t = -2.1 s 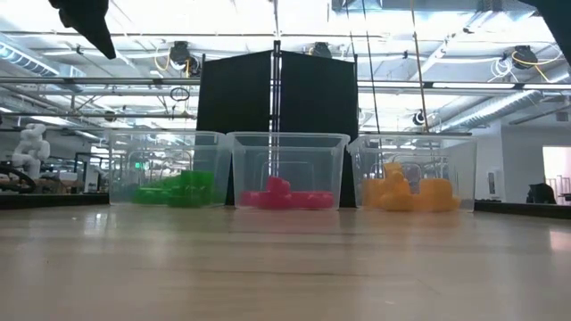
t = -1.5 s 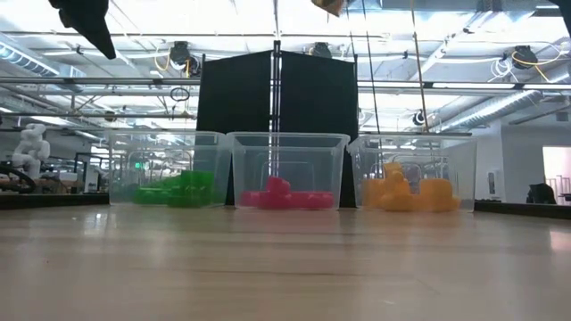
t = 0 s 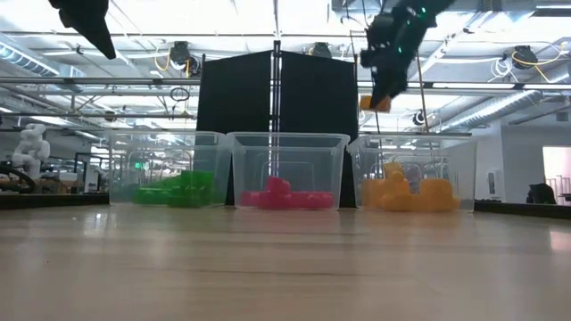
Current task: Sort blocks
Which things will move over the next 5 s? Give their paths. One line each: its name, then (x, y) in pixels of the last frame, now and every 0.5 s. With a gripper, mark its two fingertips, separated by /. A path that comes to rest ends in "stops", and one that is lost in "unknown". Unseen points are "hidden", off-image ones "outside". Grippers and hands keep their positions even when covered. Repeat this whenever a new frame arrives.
orange block: (375, 104) (393, 133) (406, 153) (408, 157) (411, 176) (409, 186) stops
orange block: (393, 171) (393, 171) (393, 171) (391, 174) (379, 187) stops
robot's left gripper: (113, 57)/(113, 57) (113, 57)/(113, 57) (113, 57)/(113, 57) (113, 57)/(113, 57) (116, 57)/(116, 57) (148, 25)/(148, 25) outside outside outside (117, 17)/(117, 17) (114, 24)/(114, 24)
robot's right gripper: (369, 106)/(374, 109) (384, 142)/(391, 144) (400, 160)/(410, 160) (401, 160)/(411, 160) (396, 151)/(408, 153) outside/(398, 13) outside outside outside outside/(443, 13) (477, 20)/(451, 60)

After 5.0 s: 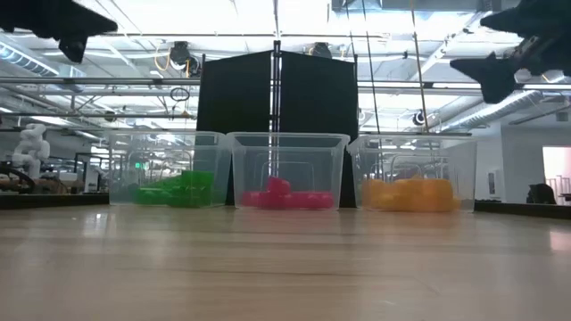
robot's left gripper: (114, 24)/(114, 24) (129, 71)/(129, 71) (132, 92)/(132, 92) (117, 94)/(116, 94) stops
robot's right gripper: (477, 20)/(451, 60) (475, 41)/(449, 75) (485, 55)/(449, 80) stops

